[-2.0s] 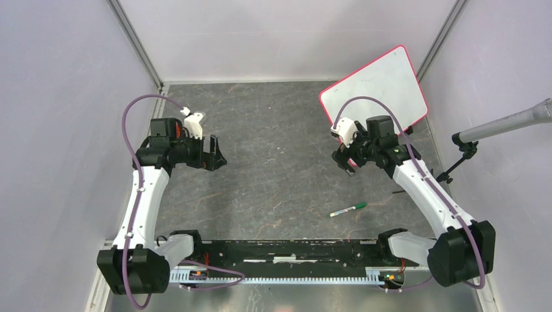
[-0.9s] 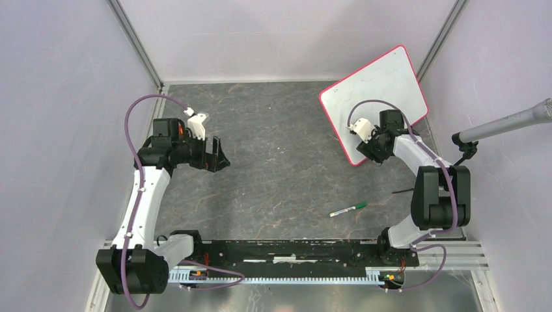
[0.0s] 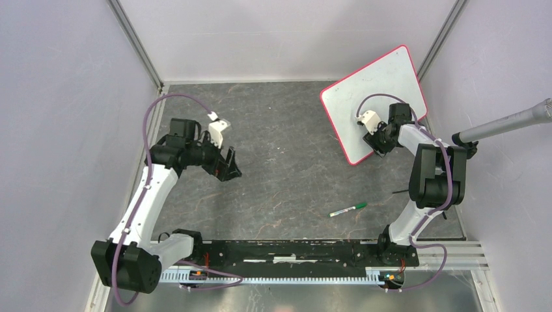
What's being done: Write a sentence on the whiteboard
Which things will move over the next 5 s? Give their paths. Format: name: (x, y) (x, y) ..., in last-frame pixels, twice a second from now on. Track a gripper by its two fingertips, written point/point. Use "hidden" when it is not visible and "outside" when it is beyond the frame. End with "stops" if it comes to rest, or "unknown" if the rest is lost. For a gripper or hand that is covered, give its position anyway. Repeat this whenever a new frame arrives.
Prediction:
red-framed whiteboard: (376, 104) (376, 104) (376, 104) (376, 105) (365, 109) (349, 115) (316, 130) (298, 142) stops
white marker pen: (348, 209) (348, 209) hidden hidden hidden (313, 190) (270, 143) (256, 132) stops
green marker cap: (361, 205) (361, 205) hidden hidden hidden (327, 186) (281, 132) (267, 119) (268, 115) stops
robot's left gripper: (226, 161)/(241, 173) (283, 184)/(287, 200) (335, 206)/(337, 218) (344, 208)/(346, 218) (333, 212)/(333, 212) (308, 193)/(308, 193) (266, 150)/(266, 150) (254, 137)/(254, 137) (255, 133)/(255, 133) stops
robot's right gripper: (376, 152)/(383, 144) (379, 149)/(381, 147) (378, 149)/(381, 147) (377, 149)/(379, 147) (370, 152)/(372, 150) (351, 160)/(352, 158) (324, 175)/(326, 173) (311, 198)/(314, 183) (337, 168)/(344, 157) (342, 166)/(348, 157) (341, 160)/(342, 160)

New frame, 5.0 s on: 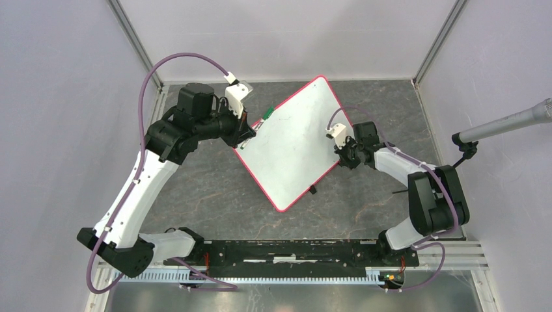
red-framed whiteboard: (298, 143) (291, 155) (283, 168) stops
white marker pen: (257, 128) (259, 128) (259, 128) (259, 129) (260, 130) (267, 124) (270, 97) (274, 94) (277, 96) (281, 120) (284, 169)
green marker cap: (268, 113) (269, 113) (268, 113) (268, 114) (270, 115) (276, 107) (274, 78) (277, 74) (279, 78) (277, 105) (275, 158)
robot's left gripper: (255, 132)/(255, 132) (257, 132)/(257, 132) (257, 132)/(257, 132) (256, 132)/(256, 132) (258, 135)/(258, 135) (268, 128)/(268, 128) (270, 103)/(270, 103) (274, 100)/(274, 100) (276, 103)/(276, 103) (245, 112)/(259, 127) (268, 150)/(273, 165)
robot's right gripper: (342, 162)/(342, 162) (335, 177)/(335, 177) (327, 187)/(330, 183) (323, 196)/(326, 191) (319, 208)/(322, 201) (298, 147)/(308, 121) (278, 137)/(282, 116) (271, 128)/(273, 112) (267, 121)/(267, 121) (283, 146)/(283, 146) (290, 184)/(290, 184)

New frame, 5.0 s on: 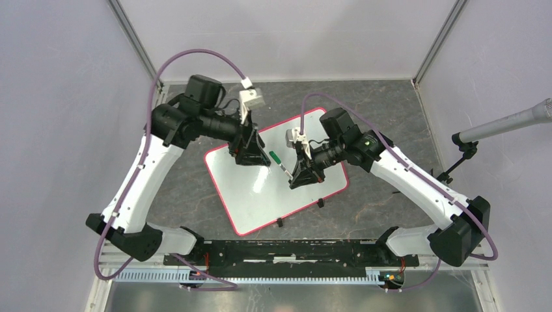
white marker pen: (284, 169) (285, 177) (284, 182) (281, 176) (281, 156) (284, 121) (283, 115) (285, 114) (288, 116) (288, 118) (308, 115)
green marker cap: (275, 158) (275, 167) (273, 173) (270, 168) (267, 150) (261, 119) (261, 112) (265, 111) (268, 113) (268, 117) (247, 104)
robot's left gripper: (266, 146)/(271, 162) (276, 164)/(278, 177) (278, 173)/(278, 181) (276, 177)/(276, 179) (266, 140)/(267, 141) (267, 119)/(267, 119) (267, 111)/(267, 111) (271, 111)/(272, 111) (276, 115)/(276, 115) (275, 116)/(275, 117) (235, 97)/(236, 97)
robot's right gripper: (290, 183)/(290, 183) (290, 192)/(290, 192) (289, 195)/(289, 195) (291, 203)/(286, 191) (298, 139)/(304, 112) (294, 135)/(292, 118) (294, 123)/(292, 115) (287, 119)/(285, 114) (284, 117)/(284, 115) (286, 117)/(286, 117) (303, 118)/(303, 117)

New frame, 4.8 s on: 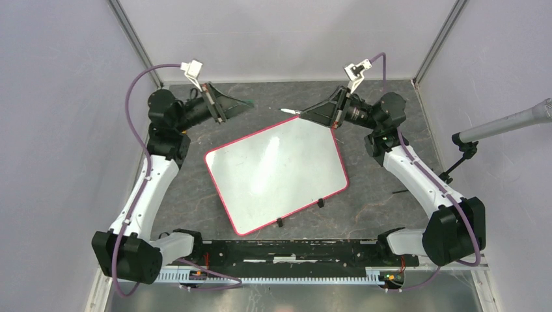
white marker pen: (301, 114) (325, 117) (333, 129) (326, 143) (323, 147) (323, 146) (324, 141) stops
green marker cap: (247, 104) hidden hidden hidden hidden (198, 173) (198, 173) (198, 173) (198, 173) (198, 173) hidden
robot's left gripper: (253, 104)/(253, 104) (201, 96)/(202, 96) (191, 152)/(192, 151) (191, 170)/(193, 170) (193, 174)/(194, 174) (191, 176)/(197, 176) (212, 154)/(220, 154) (242, 173)/(248, 172) (252, 181)/(258, 181) (258, 189)/(264, 189) (268, 190)/(272, 188)
robot's right gripper: (299, 114)/(299, 114) (317, 108)/(317, 107) (340, 127)/(341, 127) (328, 145)/(328, 144) (325, 147)/(326, 146) (325, 146)/(326, 145) (327, 142)/(327, 141) stops

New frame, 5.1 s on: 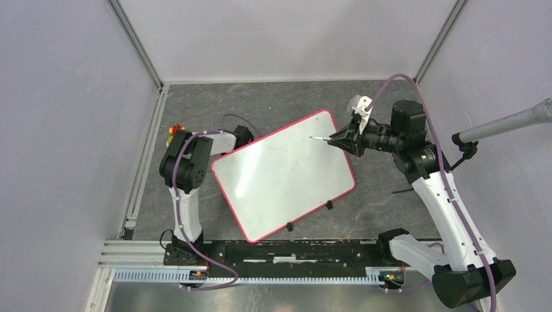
red-framed whiteboard: (286, 175) (292, 175) (292, 175) (292, 175) (292, 175) (292, 175) (292, 175) (300, 173) (305, 174) stops
white marker pen: (326, 139) (326, 140) (325, 140) (321, 143) (311, 151) (310, 158) (310, 162) (302, 167) (299, 166) (296, 163) (270, 160)
robot's left gripper: (270, 190)/(274, 189) (274, 183)/(280, 181) (221, 136)/(234, 133) (199, 135)/(217, 140) (218, 160)/(229, 167) (238, 140)/(247, 148) (268, 149)/(269, 150) (280, 150)/(280, 150) (287, 150)/(287, 150) (272, 147)/(277, 152) (236, 150)/(242, 153)
robot's right gripper: (329, 139)/(329, 138) (329, 140)/(330, 138) (328, 139)/(328, 138) (326, 139)/(326, 138) (314, 150)/(314, 149) (313, 156)/(313, 155) (313, 161)/(313, 159) (306, 166)/(306, 164) (301, 164)/(301, 163) (300, 162)/(300, 161) (270, 160)/(270, 158)

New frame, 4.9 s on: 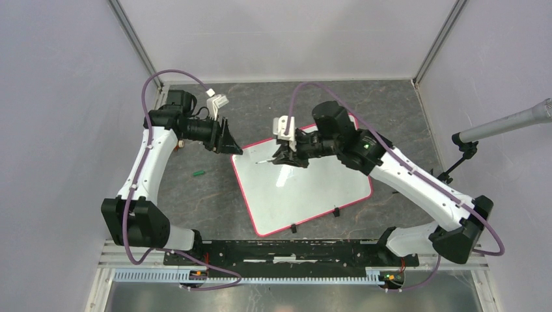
white marker pen: (271, 160) (264, 160) (258, 160) (256, 158) (258, 165) (259, 173) (259, 166) (256, 161) (254, 159) (260, 156) (261, 161)
robot's right gripper: (273, 159)/(273, 158) (259, 160)/(260, 159) (254, 160)/(255, 158) (254, 158)/(254, 156) (255, 159)/(256, 158) (259, 172)/(259, 171) (258, 173)/(258, 172) (254, 158)/(254, 157) (253, 159)/(253, 158) (257, 154)/(257, 152) (263, 157)/(263, 156)

